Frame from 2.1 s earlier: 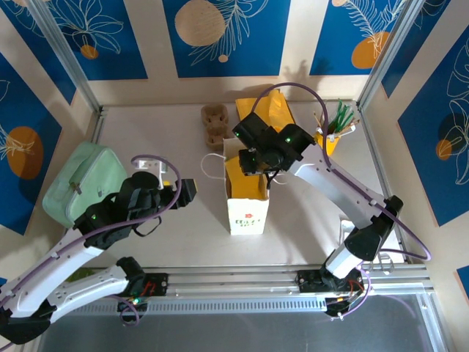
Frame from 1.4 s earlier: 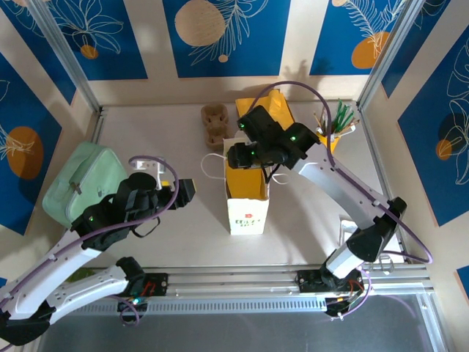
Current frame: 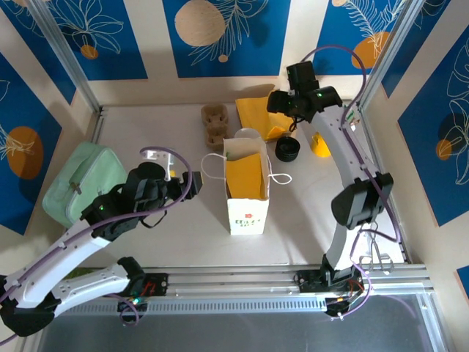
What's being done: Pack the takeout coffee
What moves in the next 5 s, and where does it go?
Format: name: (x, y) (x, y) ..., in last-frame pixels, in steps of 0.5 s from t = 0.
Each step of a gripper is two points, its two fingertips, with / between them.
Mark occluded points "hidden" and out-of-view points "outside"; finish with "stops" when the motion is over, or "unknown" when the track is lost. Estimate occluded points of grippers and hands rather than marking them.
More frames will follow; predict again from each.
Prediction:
yellow napkin: (266, 114) (266, 114) (266, 114) (266, 115) (268, 113) (271, 99) (271, 84) (264, 112) (252, 147) (244, 154) (241, 159)
robot's left gripper: (174, 172)/(197, 173) (172, 169)/(196, 171) (171, 168)/(195, 170) (171, 169)/(195, 170) (170, 169)/(194, 170) (168, 168)/(193, 170) (169, 170)/(193, 171) (181, 172)/(204, 174) (188, 176)/(209, 177) stops
robot's right gripper: (276, 105)/(298, 109) (269, 114)/(289, 118) (267, 116)/(284, 119) (264, 118)/(278, 120) (270, 114)/(276, 115) (272, 106)/(272, 106) (280, 73)/(280, 73) (271, 99)/(272, 99) (261, 146)/(261, 146) (249, 148)/(250, 148) (238, 156)/(238, 156)

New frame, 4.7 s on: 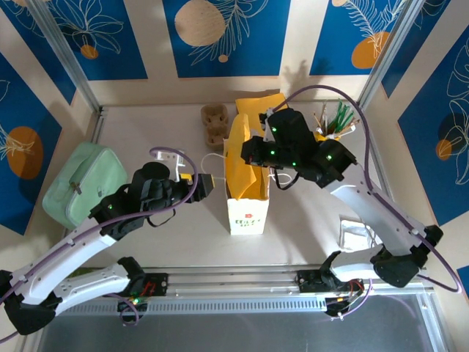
yellow napkin: (241, 155) (241, 162) (243, 166) stops
robot's left gripper: (191, 176)/(211, 177) (190, 177)/(210, 178) (188, 179)/(208, 180) (186, 181)/(206, 181) (185, 180)/(205, 181) (184, 180)/(205, 180) (184, 181)/(205, 181) (177, 180)/(200, 181) (152, 167)/(184, 169) (133, 169)/(164, 169) (119, 183)/(147, 178)
robot's right gripper: (243, 151)/(244, 151) (239, 160)/(240, 160) (243, 169)/(243, 169) (249, 173)/(249, 173) (244, 167)/(251, 166) (241, 156)/(248, 156) (240, 164)/(247, 163) (243, 146)/(254, 145) (286, 143)/(305, 146) (303, 164)/(327, 174) (303, 174)/(327, 179)

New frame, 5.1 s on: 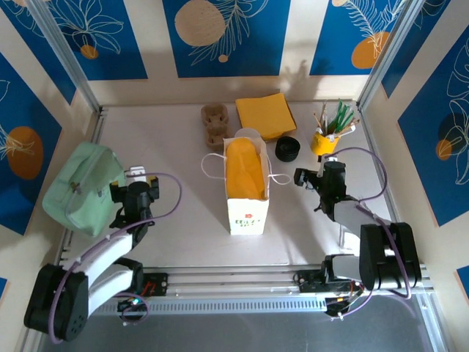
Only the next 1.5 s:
robot's left gripper: (118, 182)/(146, 178) (126, 177)/(153, 174) (136, 167)/(161, 167) (136, 167)/(161, 167)
robot's right gripper: (302, 172)/(326, 175) (298, 167)/(322, 167) stops

